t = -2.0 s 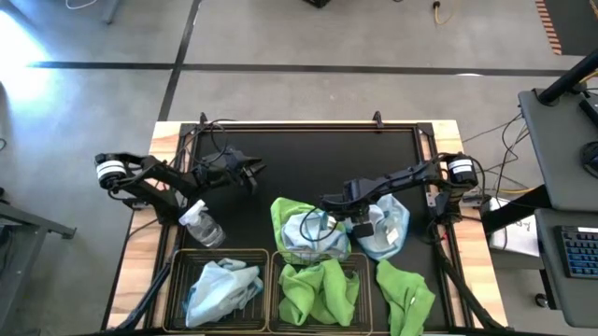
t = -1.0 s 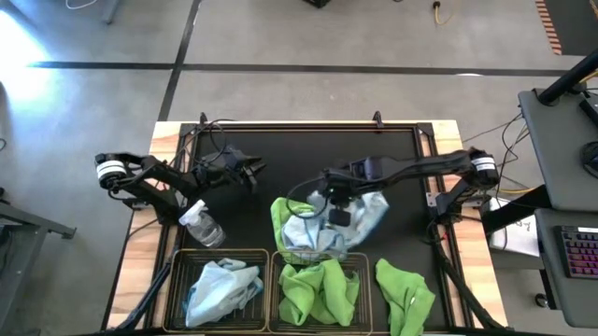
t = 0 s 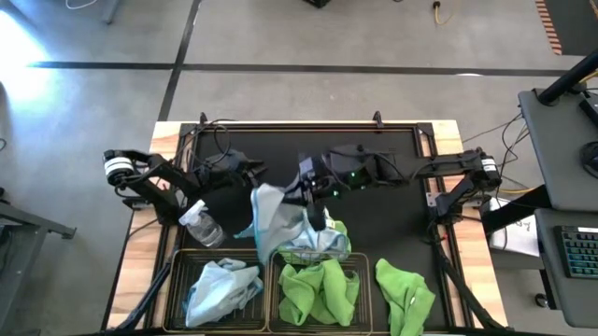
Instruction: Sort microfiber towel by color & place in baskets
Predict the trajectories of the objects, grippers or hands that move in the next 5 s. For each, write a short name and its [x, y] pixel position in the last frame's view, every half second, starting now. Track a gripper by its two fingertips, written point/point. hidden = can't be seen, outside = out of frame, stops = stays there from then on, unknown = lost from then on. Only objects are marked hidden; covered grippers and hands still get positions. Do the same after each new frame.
light blue microfiber towel: [274, 221] [264, 259] [246, 282] [245, 283] [244, 284] [244, 285] [244, 284] [243, 283] [243, 282] [246, 285] [247, 287]
left gripper: [268, 168]/[264, 162] [269, 169]/[265, 163] [271, 173]/[267, 167] [272, 175]/[268, 169] stops
right gripper: [279, 201]/[278, 197] [266, 236]/[264, 232] [240, 251]/[238, 247] [240, 255]/[237, 251] [239, 259]/[236, 255] [238, 263]/[235, 259] [240, 263]/[234, 256] [241, 263]/[233, 253] [244, 263]/[235, 251] [254, 267]/[244, 255] [269, 269]/[261, 256]

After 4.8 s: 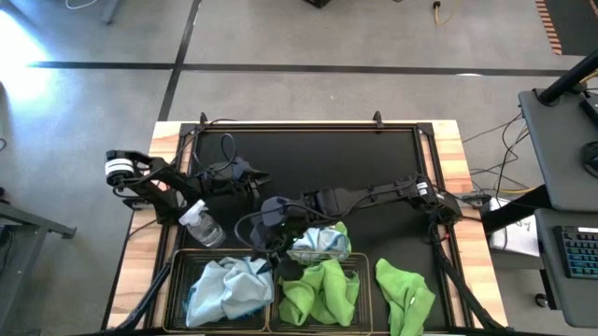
green microfiber towel: [406, 296] [406, 296] [406, 296] [406, 296] [406, 296] [406, 296] [406, 296] [405, 297] [403, 299] [403, 299] [377, 293]
right gripper: [259, 273]/[250, 259] [283, 264]/[276, 252] [311, 253]/[303, 242] [344, 247]/[337, 237] [374, 259]/[365, 249] [389, 280]/[378, 270] [394, 290]/[380, 280] [390, 294]/[378, 285] [381, 294]/[377, 290] [380, 294]/[377, 291] [372, 279]/[369, 276]

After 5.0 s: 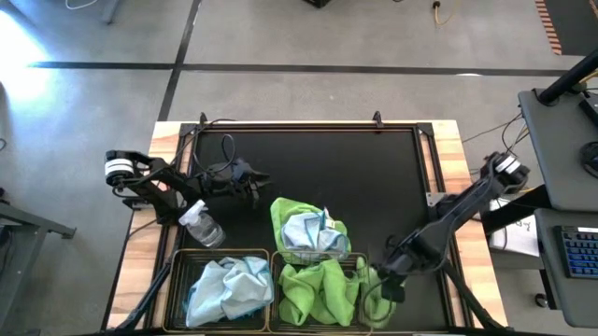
green microfiber towel: [377, 293] [357, 247] [343, 225] [332, 220] [323, 222] [320, 216] [319, 218] [318, 219] [322, 220] [327, 221] [329, 221]
left gripper: [272, 181]/[270, 175] [275, 186]/[273, 178] [279, 193]/[281, 185] [292, 206]/[299, 197] [299, 211]/[305, 201] [298, 212]/[305, 202] [300, 210]/[308, 202] [301, 209]/[311, 202] [307, 211]/[314, 205] [313, 214]/[317, 209] [315, 214]/[318, 210]
right gripper: [372, 279]/[369, 276] [365, 242]/[364, 238] [358, 219]/[358, 216] [346, 213]/[347, 209] [337, 214]/[337, 210] [334, 204]/[334, 200] [332, 206]/[332, 203] stops

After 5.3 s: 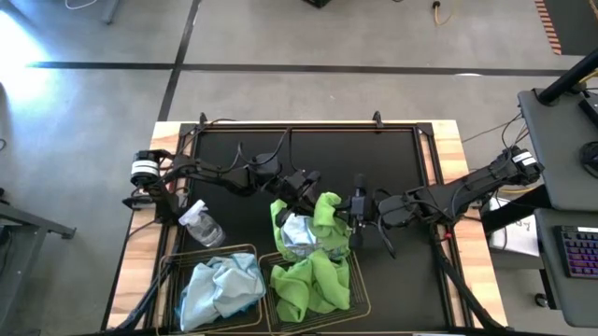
green microfiber towel: [329, 221] [329, 221] [326, 221] [295, 225] [259, 243] [271, 257] [282, 268] [292, 275] [298, 283] [302, 290] [307, 291]
left gripper: [316, 214]/[318, 211] [316, 214]/[318, 211] [313, 214]/[315, 211] [279, 213]/[282, 210] [243, 222]/[246, 219] [259, 237]/[261, 235] [274, 252]/[277, 249] [289, 266]/[291, 263] [297, 277]/[301, 274] [300, 283]/[306, 280] [297, 277]/[310, 271]
right gripper: [333, 212]/[332, 204] [334, 215]/[331, 203] [333, 218]/[329, 201] [334, 218]/[330, 201] [335, 218]/[331, 201] [335, 218]/[331, 201] [335, 219]/[332, 201] [336, 219]/[334, 201] [337, 219]/[335, 202] [338, 220]/[337, 203] [342, 221]/[340, 204]

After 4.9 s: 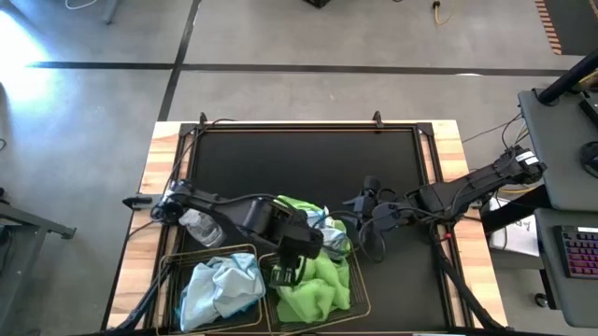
left gripper: [297, 278]/[310, 273] [297, 273]/[311, 266] [296, 264]/[310, 256] [292, 248]/[304, 238] [287, 236]/[298, 225] [284, 231]/[294, 219] [273, 218]/[282, 207] [269, 209]/[278, 198] [265, 207]/[275, 196] [262, 205]/[272, 195] [256, 203]/[266, 193]
right gripper: [343, 220]/[341, 203] [337, 223]/[334, 207] [333, 226]/[329, 210] [331, 226]/[326, 210] [328, 223]/[322, 208] [323, 217]/[317, 203] [315, 215]/[307, 202] [314, 217]/[305, 206] [317, 222]/[307, 212] [320, 227]/[309, 217] [322, 231]/[310, 223]

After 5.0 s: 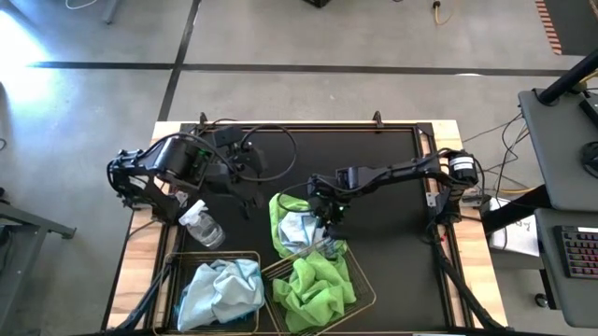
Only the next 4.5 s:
light blue microfiber towel: [309, 233] [309, 233] [309, 233] [309, 233] [309, 233] [309, 232] [309, 229] [303, 210] [300, 206] [299, 207]
left gripper: [256, 203]/[266, 193] [254, 202]/[264, 192] [251, 200]/[262, 190] [251, 200]/[262, 190] [251, 200]/[262, 190] [255, 201]/[264, 191] [247, 198]/[254, 187] [240, 194]/[246, 182] [249, 194]/[254, 182] [261, 198]/[263, 186]
right gripper: [322, 231]/[310, 223] [319, 225]/[309, 217] [317, 223]/[307, 217] [314, 222]/[309, 219] [313, 221]/[309, 219] [303, 215]/[300, 213] [291, 202]/[288, 199] [277, 183]/[275, 180] [269, 180]/[267, 177] [266, 174]/[265, 171]

